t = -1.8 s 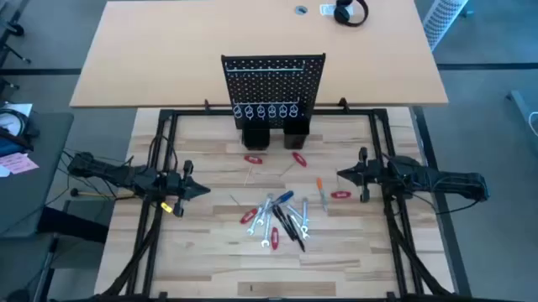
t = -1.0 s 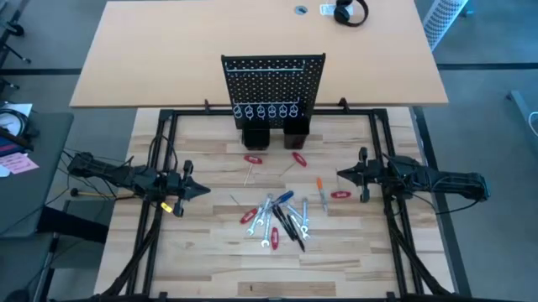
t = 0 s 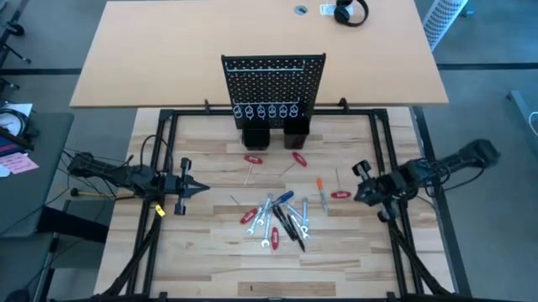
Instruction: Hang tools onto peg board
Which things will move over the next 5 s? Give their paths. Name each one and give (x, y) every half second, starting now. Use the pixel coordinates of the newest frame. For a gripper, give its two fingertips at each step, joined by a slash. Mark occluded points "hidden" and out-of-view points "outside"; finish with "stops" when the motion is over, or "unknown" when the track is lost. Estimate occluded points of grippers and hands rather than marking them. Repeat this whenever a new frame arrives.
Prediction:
silver wrench: (304, 215) (304, 215) (304, 215) (304, 215) (304, 214) (292, 189) (283, 130) (292, 103) (295, 95) (296, 92) (298, 89)
right gripper: (354, 198)/(355, 200) (319, 199)/(322, 204) (299, 203)/(304, 209) (300, 211)/(308, 214) (303, 212)/(306, 214) (290, 186)/(292, 190) (282, 128)/(283, 131) (291, 101)/(291, 104) (293, 93)/(293, 96) (294, 90)/(294, 93) (295, 86)/(295, 90)

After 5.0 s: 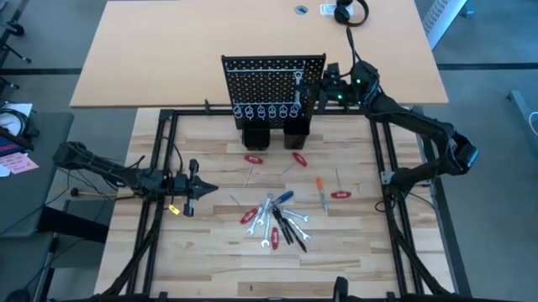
right gripper: (295, 86)/(295, 90) (297, 124)/(297, 129) (299, 162)/(299, 169) (299, 196)/(299, 204) (291, 211)/(292, 219) (290, 216)/(291, 221) (290, 218)/(291, 221) (290, 221)/(291, 225) (292, 224)/(293, 230) (293, 222)/(294, 225) (288, 214)/(288, 217)

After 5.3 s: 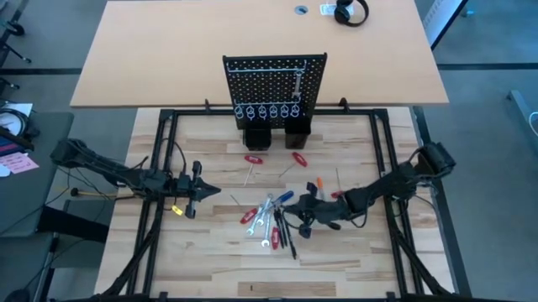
silver wrench: (284, 209) (280, 194) (275, 179) (274, 176) (274, 177) (274, 179) (273, 183) stops
left gripper: (221, 190)/(221, 191) (249, 182)/(249, 190) (276, 174)/(277, 188) (281, 174)/(282, 185) (281, 177)/(281, 181) (282, 178)/(281, 181) (277, 185)/(277, 187) stops
right gripper: (282, 207)/(282, 210) (279, 192)/(279, 195) (276, 177)/(275, 181) (275, 174)/(274, 178) (275, 174)/(274, 178) (281, 176)/(277, 183) (271, 179)/(268, 191) (269, 182)/(268, 190) (271, 178)/(270, 182) (272, 179)/(271, 185) (269, 180)/(269, 187)

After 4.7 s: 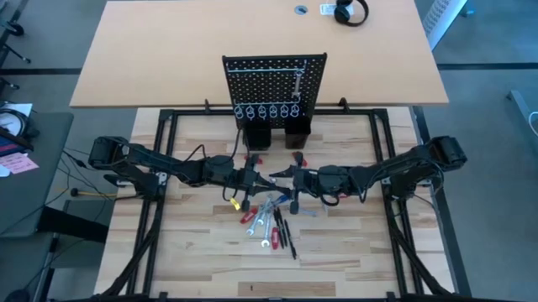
silver wrench: (273, 183) (270, 183) (283, 145) (289, 106) (288, 94) (286, 91) stops
right gripper: (269, 175)/(269, 188) (270, 183)/(270, 187) (281, 148)/(281, 150) (282, 113)/(282, 115) (282, 103)/(282, 105) (282, 100)/(282, 102) stops

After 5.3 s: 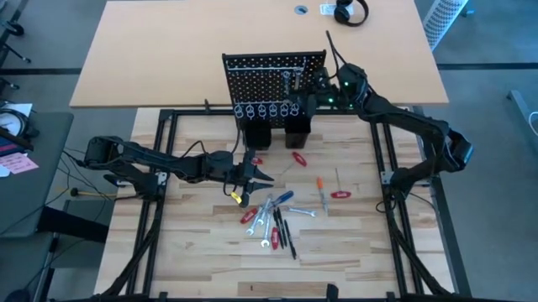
left gripper: (275, 180)/(273, 185) (275, 180)/(273, 185) (275, 180)/(274, 185) (275, 180)/(274, 185) (275, 180)/(274, 185) (273, 182)/(272, 188) (266, 189)/(264, 195) (262, 196)/(261, 202) (265, 203)/(264, 209) (273, 209)/(272, 217) (278, 209)/(277, 216)
right gripper: (288, 93)/(288, 100) (289, 98)/(291, 105) (280, 117)/(280, 125) (286, 93)/(285, 99) (288, 79)/(286, 82) (287, 96)/(286, 100) (291, 151)/(290, 154) (292, 190)/(293, 195) (290, 205)/(291, 213) (294, 215)/(294, 218) (300, 221)/(300, 224)

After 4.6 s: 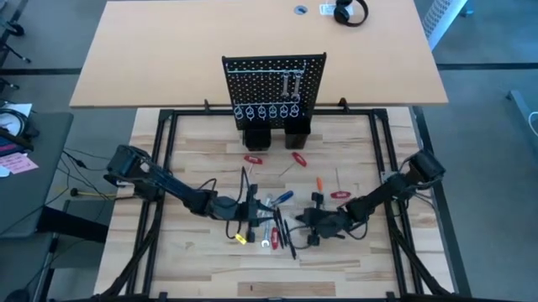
small silver wrench: hidden hidden (301, 223) (303, 223) (305, 223) (305, 222) (305, 222) (306, 211) (304, 216) (305, 217) (308, 221)
left gripper: (275, 211)/(274, 218) (279, 209)/(277, 216) (281, 207)/(279, 214) (277, 208)/(273, 212) (274, 208)/(268, 211) (275, 205)/(269, 207) (276, 203)/(270, 206) (271, 206)/(265, 208) stops
right gripper: (295, 216)/(295, 219) (301, 223)/(301, 225) (306, 227)/(306, 230) (307, 227)/(307, 229) (308, 226)/(308, 229) (308, 226)/(308, 229) (308, 226)/(308, 229) (316, 225)/(314, 234) (305, 208)/(303, 220) (295, 209)/(295, 217) (297, 212)/(297, 215)

